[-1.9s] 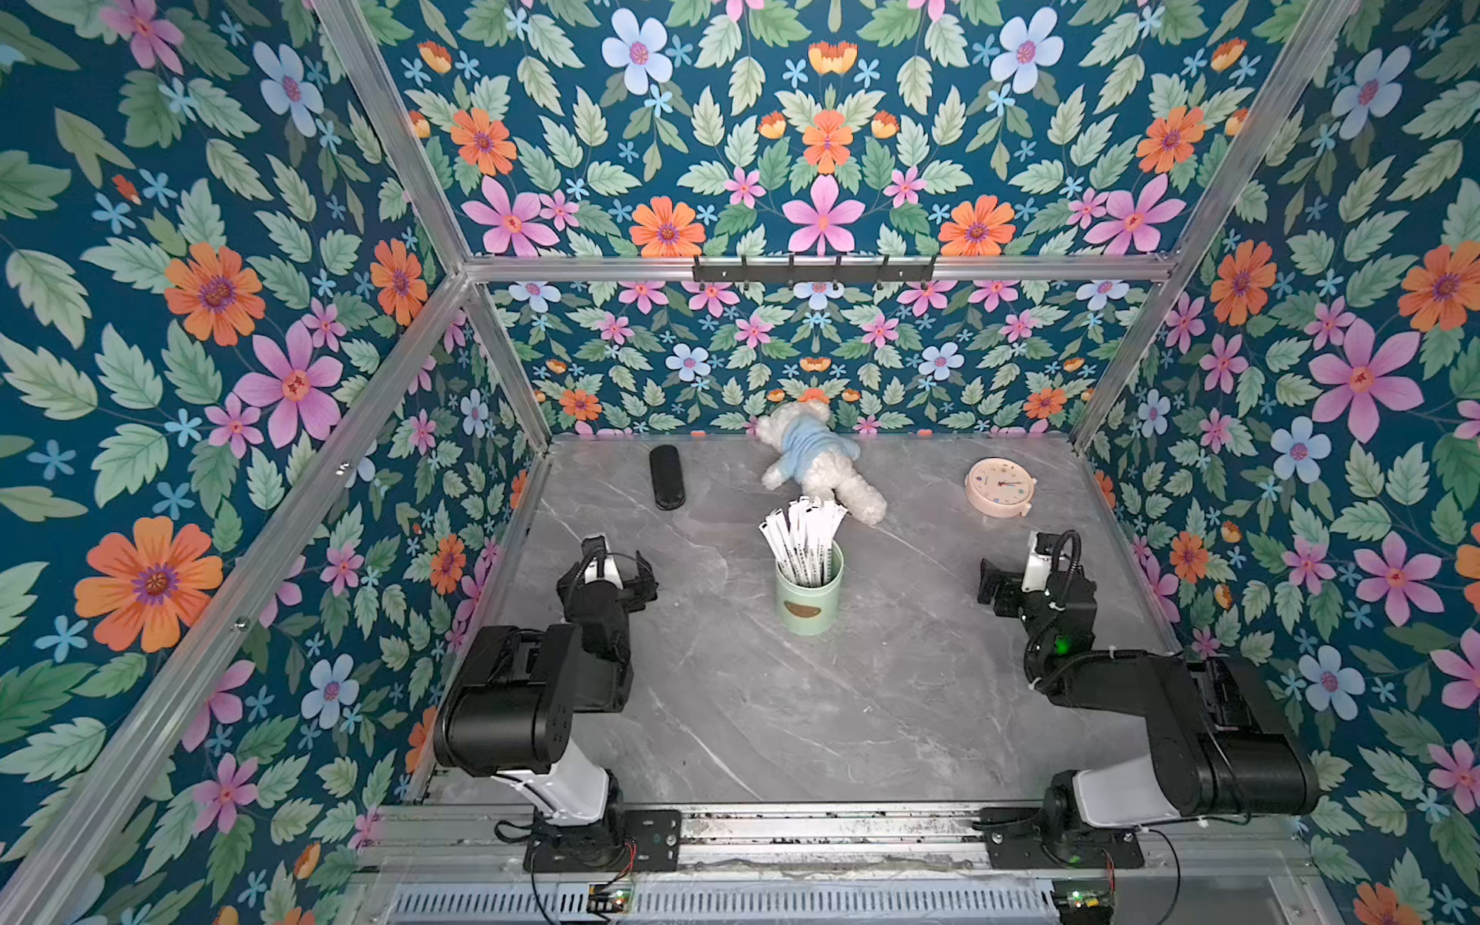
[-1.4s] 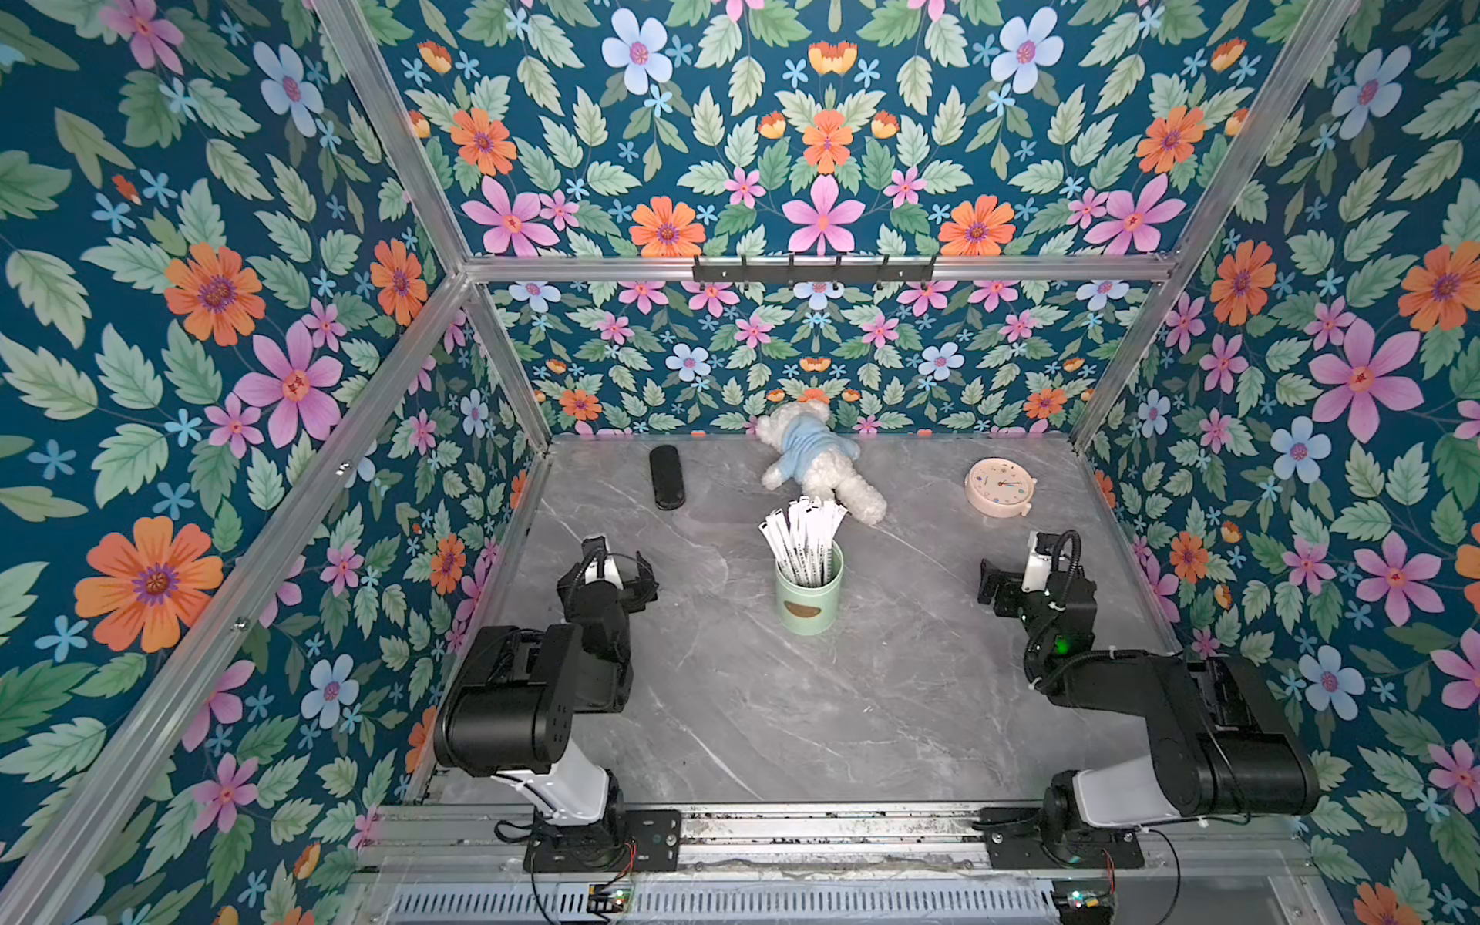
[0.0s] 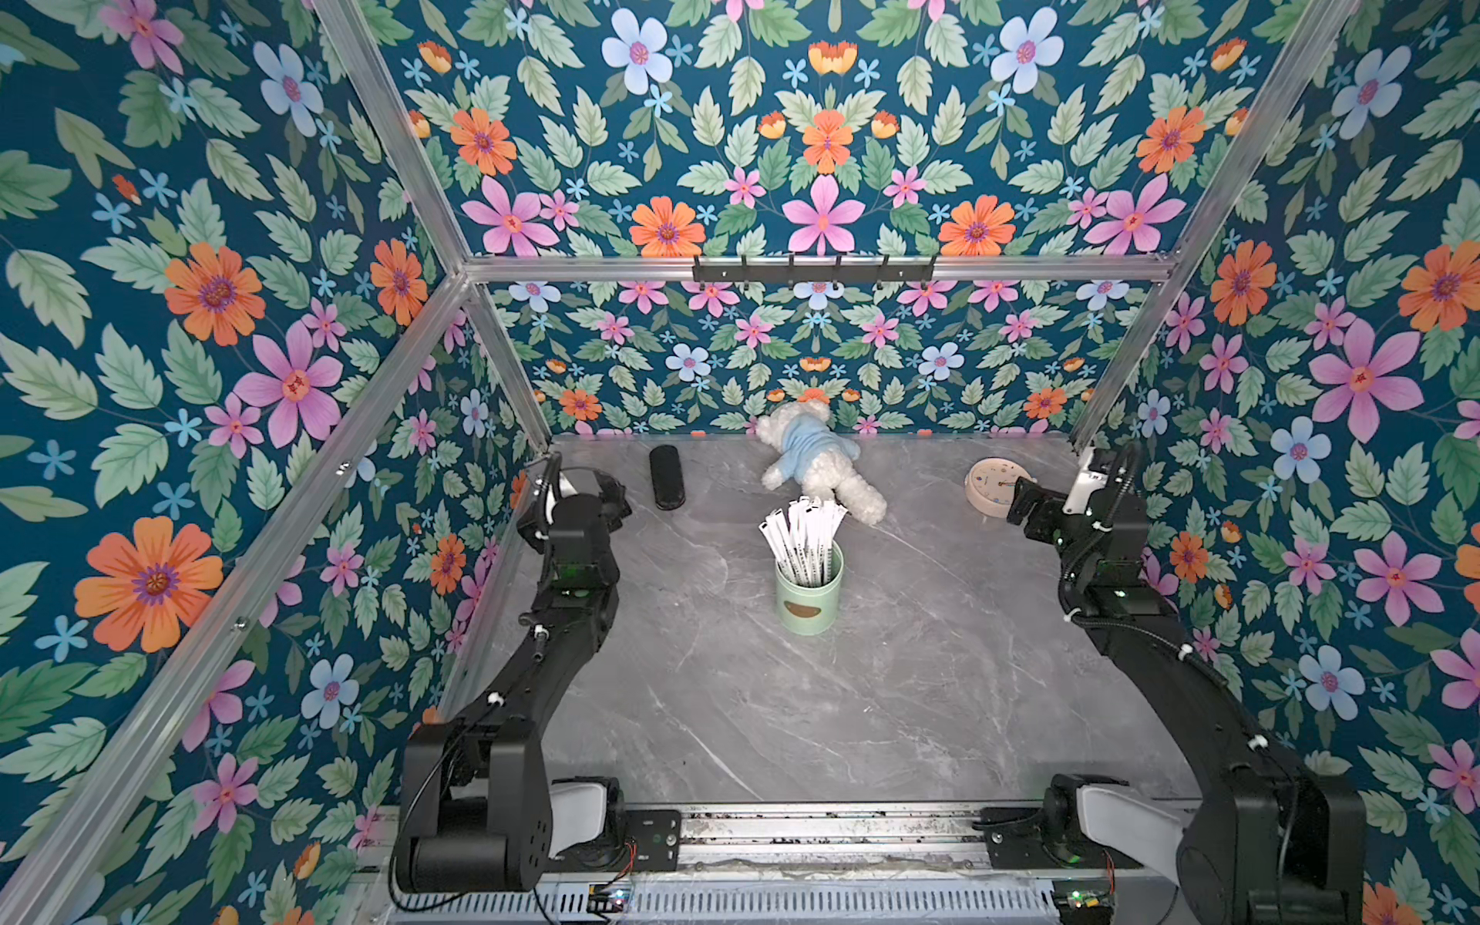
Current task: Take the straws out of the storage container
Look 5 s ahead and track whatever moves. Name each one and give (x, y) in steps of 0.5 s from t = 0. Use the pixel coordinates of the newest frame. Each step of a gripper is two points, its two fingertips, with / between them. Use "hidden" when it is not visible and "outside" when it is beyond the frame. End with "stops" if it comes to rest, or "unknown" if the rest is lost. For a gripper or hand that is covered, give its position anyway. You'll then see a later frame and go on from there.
robot's left gripper: (536, 506)/(594, 477) (569, 492)/(623, 460) (649, 508)/(698, 493) (682, 504)/(732, 504) (693, 510)/(744, 515) stops
robot's right gripper: (1021, 482)/(1079, 497) (1016, 536)/(1075, 559) (930, 563)/(977, 561) (883, 553)/(901, 551) (845, 544)/(857, 542) (824, 537)/(837, 534) (820, 535)/(831, 533) (823, 534)/(827, 533) (833, 532)/(837, 531) stops

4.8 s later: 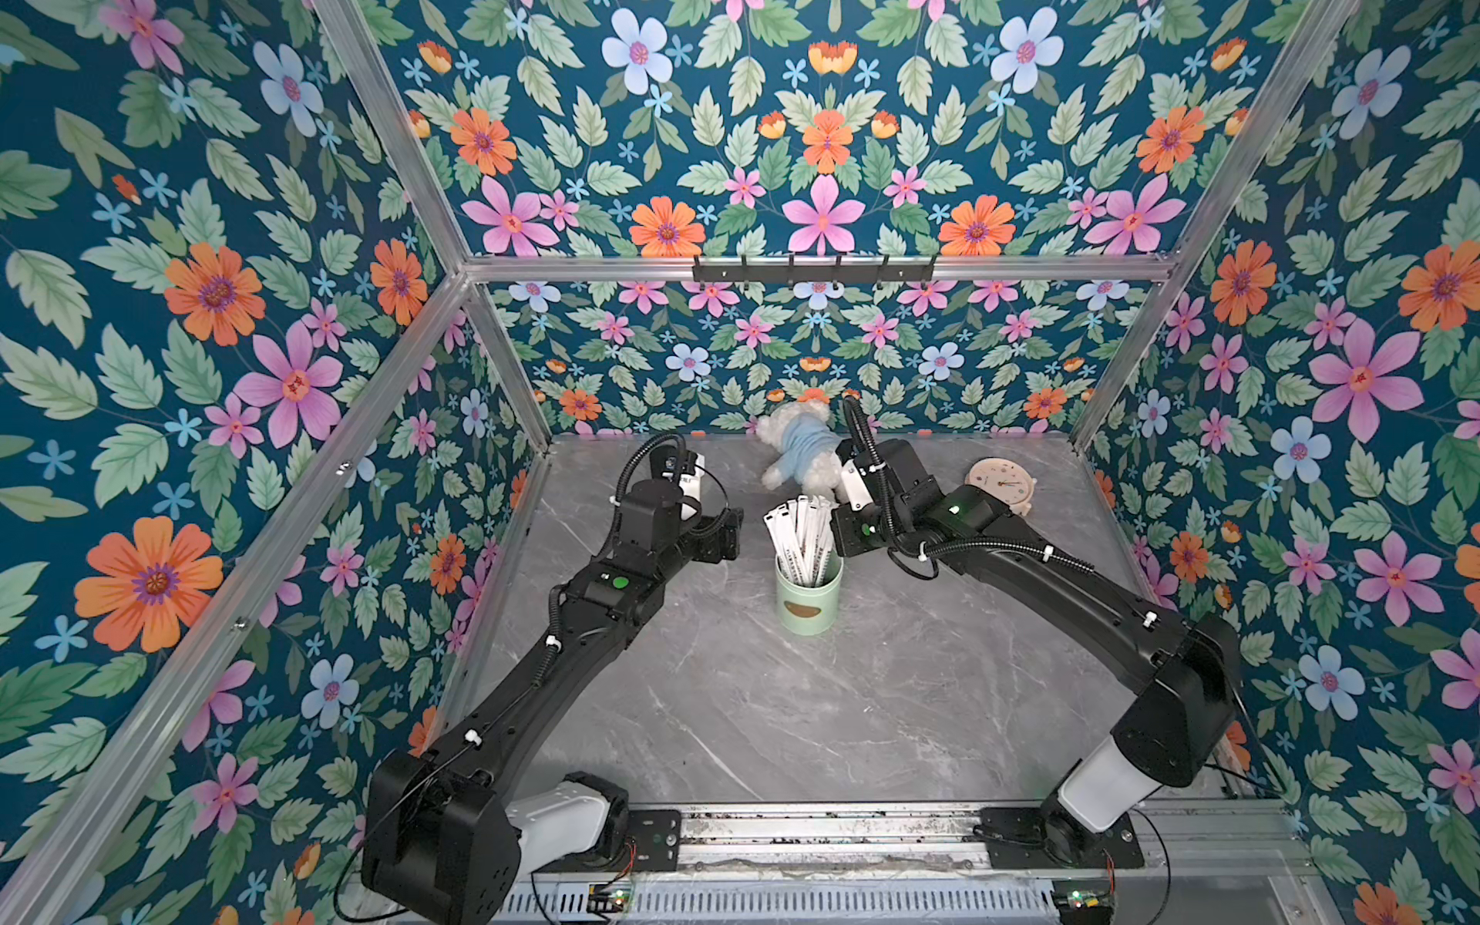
white paper-wrapped straw: (823, 553) (834, 550) (844, 548) (876, 521) (927, 534) (918, 576) (908, 617) (904, 634) stops
robot's right gripper: (833, 525)/(835, 525) (839, 508)/(841, 507) (865, 505)/(866, 504) (885, 468)/(885, 468) (946, 491)/(946, 491) (937, 569)/(937, 569) (911, 565)/(911, 565) (903, 571)/(905, 571) (897, 571)/(904, 571) (890, 571)/(902, 569) (806, 561)/(823, 553)

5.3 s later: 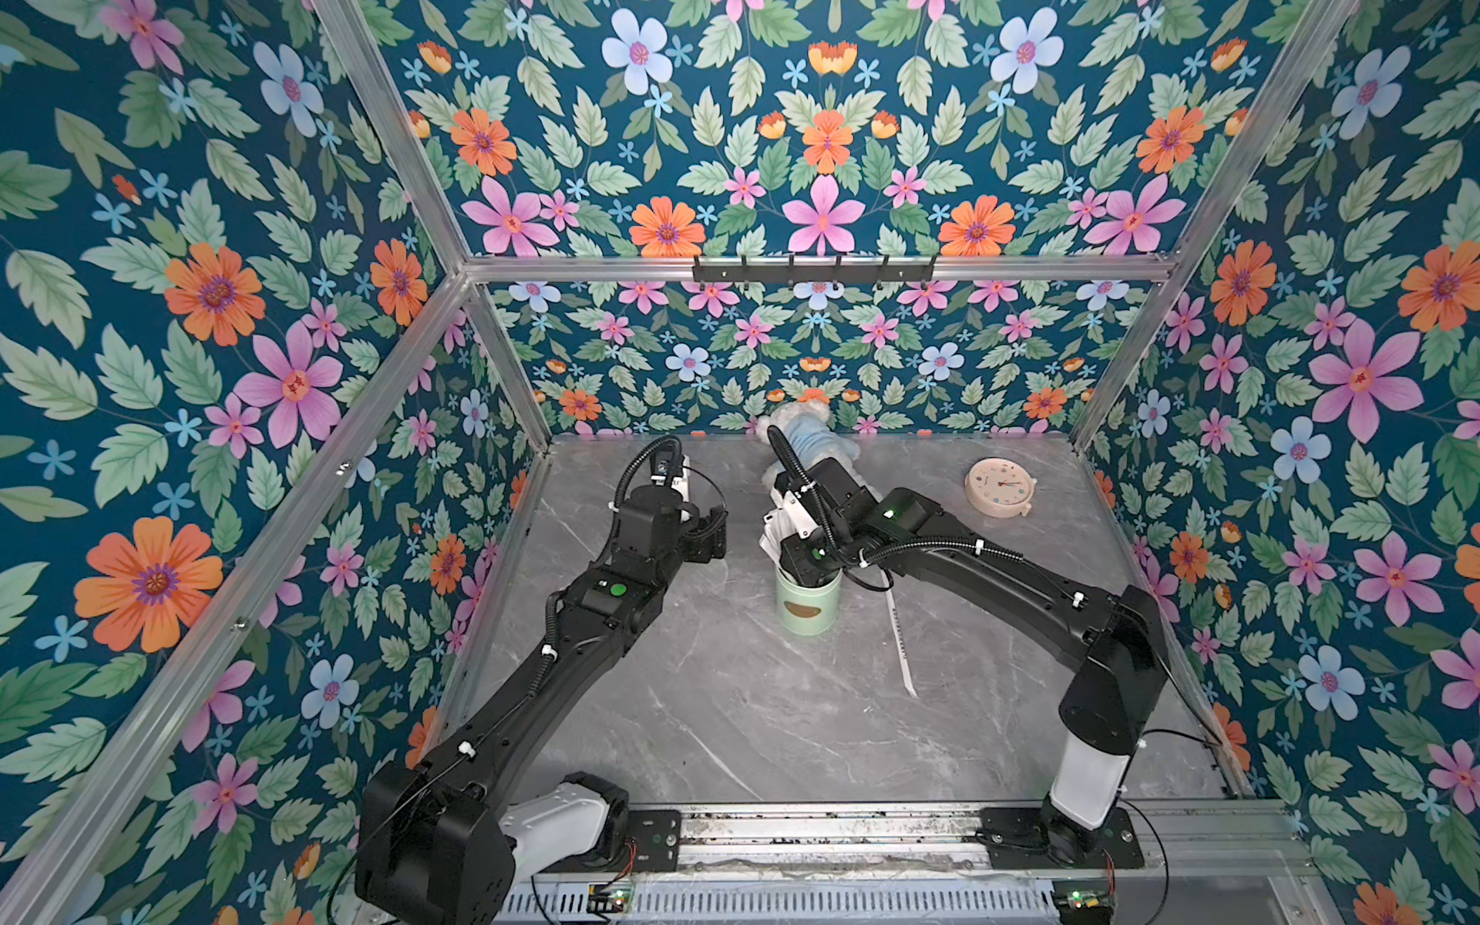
white paper-wrapped straw: (791, 557) (791, 557) (791, 557) (791, 557) (791, 557) (791, 557) (791, 557) (791, 557) (789, 560) (786, 555) (796, 520)
robot's right gripper: (784, 562)/(802, 554) (775, 563)/(792, 555) (771, 557)/(781, 552) (784, 555)/(787, 553) (788, 554)/(792, 552) (787, 556)/(793, 553) (776, 558)/(787, 552) (777, 557)/(788, 552) (780, 558)/(783, 556) (794, 560)/(796, 559) (807, 528)/(807, 528)

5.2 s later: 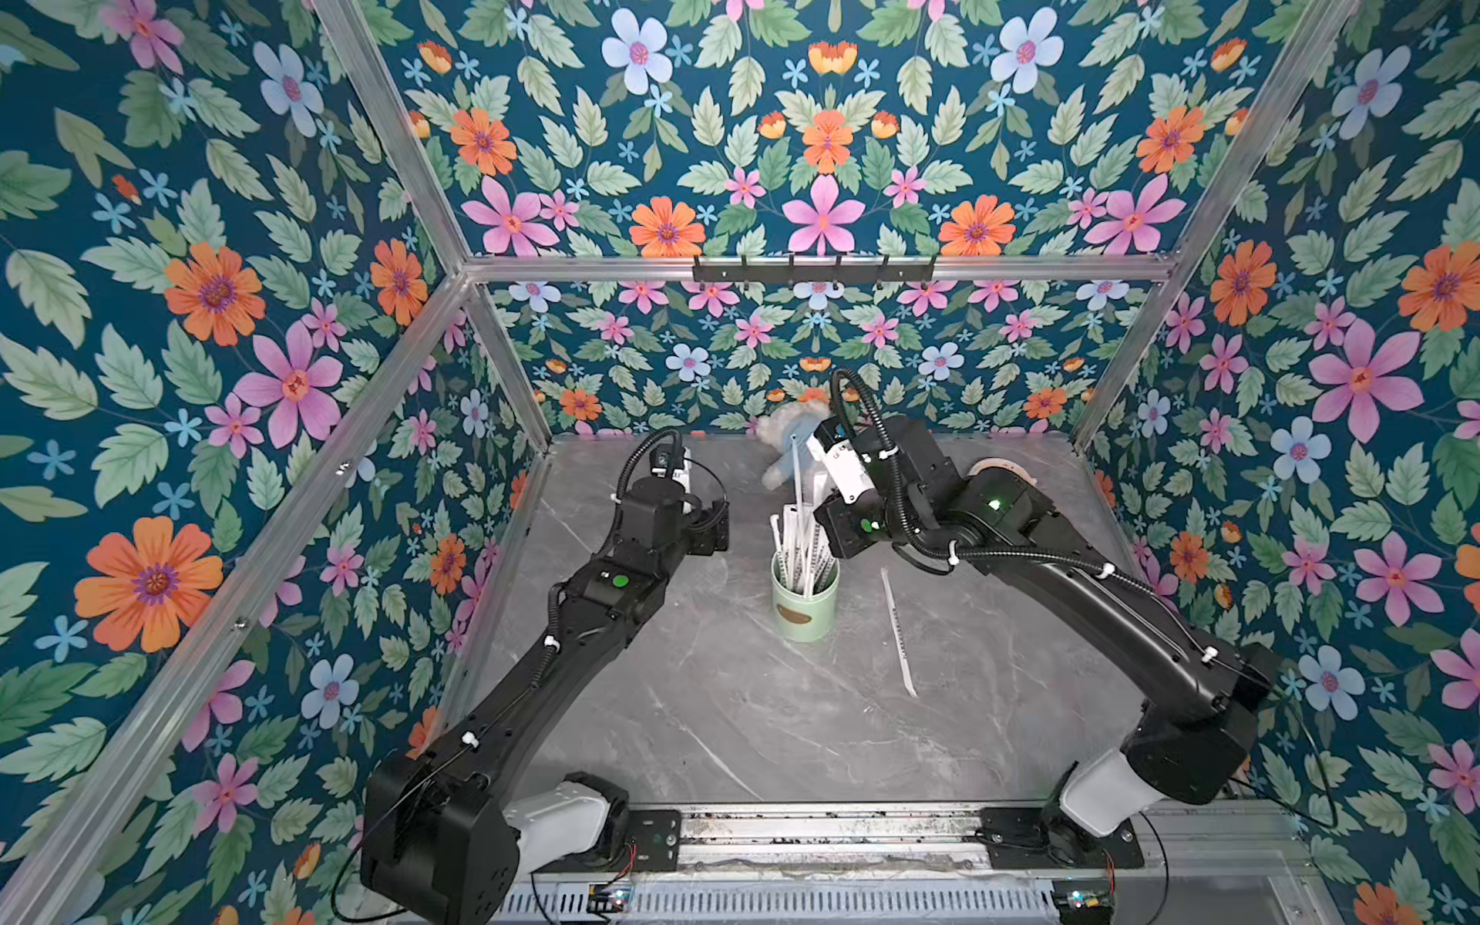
white paper-wrapped straw: (800, 506) (807, 555) (816, 557) (828, 631) (856, 625) (905, 616) (933, 630) (926, 633) stops
robot's right gripper: (817, 515)/(818, 515) (811, 531)/(811, 531) (819, 536)/(819, 536) (835, 594)/(835, 594) (859, 575)/(859, 575) (909, 579)/(909, 579) (929, 587)/(929, 587) (920, 594)/(920, 594) (915, 595)/(921, 595) (917, 574)/(926, 574) (865, 564)/(877, 563)

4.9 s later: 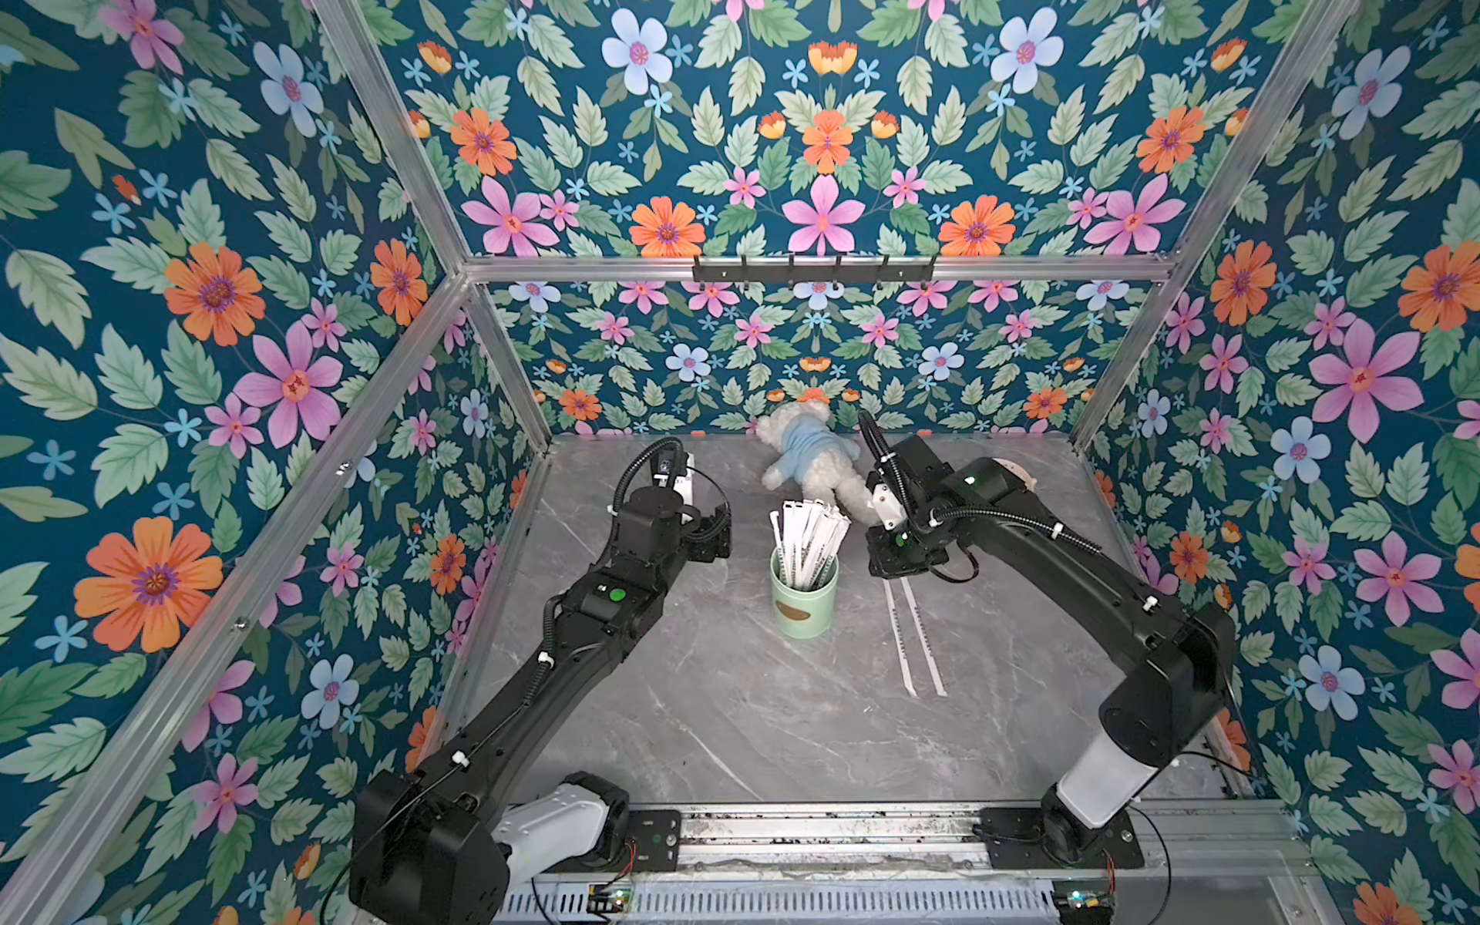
robot's right gripper: (873, 570)/(885, 568) (840, 548)/(851, 547) (829, 544)/(839, 544) (832, 541)/(836, 541) (815, 528)/(820, 527) (826, 540)/(839, 535) stops

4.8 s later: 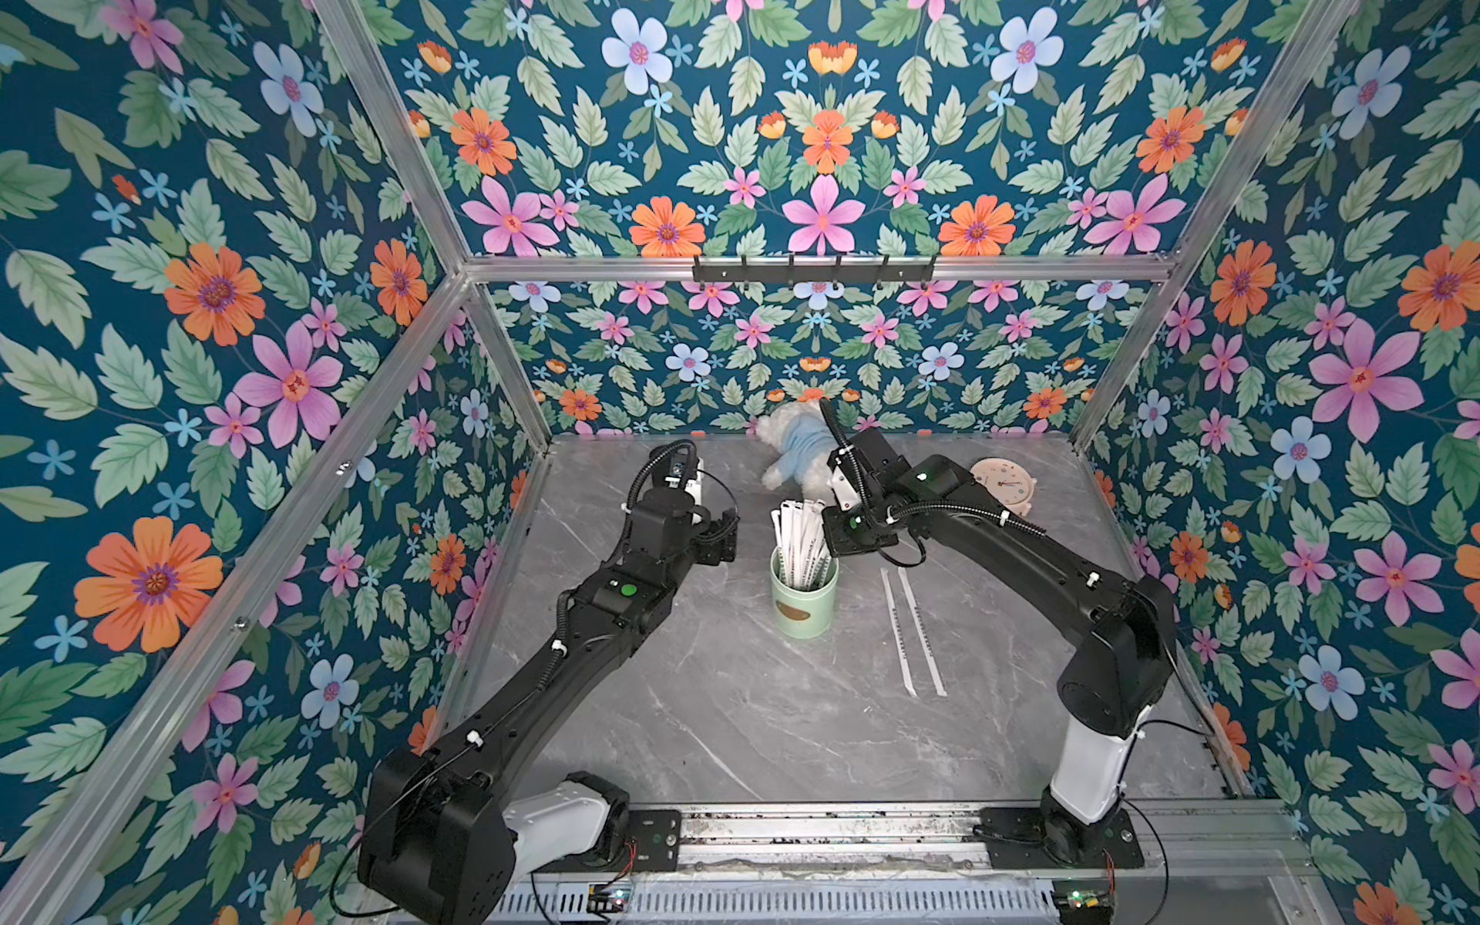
white paper-wrapped straw: (816, 560) (837, 554) (857, 549) (890, 554) (935, 579) (948, 620) (953, 631) stops
robot's right gripper: (830, 544)/(833, 543) (841, 534)/(844, 533) (868, 502)/(871, 501) (907, 516)/(910, 515) (945, 536)/(946, 536) (945, 570)/(945, 570) (946, 583)/(947, 583) (940, 585)/(943, 585) (934, 585)/(941, 584) (935, 581)/(943, 580) (881, 571)/(895, 568)

